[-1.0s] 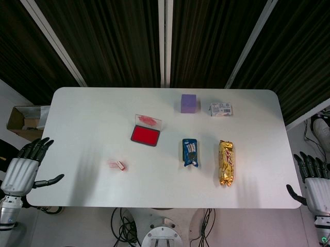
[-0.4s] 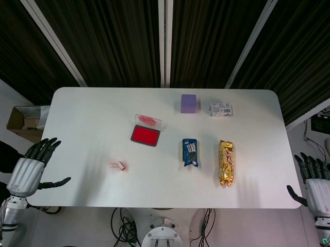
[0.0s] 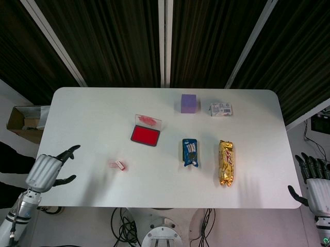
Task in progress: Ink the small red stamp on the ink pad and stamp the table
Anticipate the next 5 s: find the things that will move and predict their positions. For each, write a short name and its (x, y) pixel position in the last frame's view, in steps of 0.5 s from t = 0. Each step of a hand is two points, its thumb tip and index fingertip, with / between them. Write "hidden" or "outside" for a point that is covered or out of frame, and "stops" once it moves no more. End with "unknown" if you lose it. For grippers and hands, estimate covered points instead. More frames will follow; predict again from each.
small red and white stamp: (121, 166) (121, 166) (121, 166) (121, 166) (121, 166) (120, 166) (121, 167) (123, 156) (143, 140) (145, 134) (145, 134)
left robot hand: (76, 176)/(80, 146) (105, 174)/(116, 152) (116, 173)/(128, 158) (117, 171)/(127, 160) (119, 169)/(126, 161) (119, 168)/(125, 161) (120, 169)/(123, 163) (125, 158)/(125, 153) (144, 143)/(145, 137) (146, 138)/(147, 130) (146, 137)/(147, 130)
right robot hand: (289, 186)/(295, 155) (291, 186)/(299, 155) (293, 186)/(300, 156) (294, 186)/(301, 156) (293, 186)/(301, 156) (293, 186)/(300, 156) (293, 186)/(300, 156) (292, 186)/(299, 156) (296, 187)/(304, 157) (300, 187)/(309, 157) (300, 186)/(308, 156)

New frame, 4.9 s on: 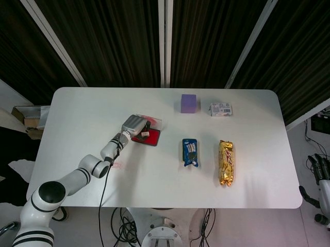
small red and white stamp: (145, 134) (145, 132) (122, 152) (112, 165) (113, 165) (115, 164) (115, 164) (115, 165) stops
left robot hand: (146, 138)/(147, 130) (146, 136)/(147, 128) (124, 155)/(124, 148) (114, 168)/(114, 162) (114, 168)/(115, 162) (114, 167)/(118, 159) (113, 167)/(118, 159) (112, 167)/(117, 160) (110, 167)/(116, 161) (98, 165)/(104, 158) (55, 173)/(46, 144)
right robot hand: (300, 186)/(308, 156) (300, 186)/(308, 156) (297, 186)/(305, 156) (294, 186)/(301, 156) (294, 187)/(300, 156) (294, 187)/(301, 156) (294, 187)/(301, 156) (294, 187)/(300, 157) (293, 187)/(300, 156) (296, 187)/(303, 157) (294, 191)/(301, 161)

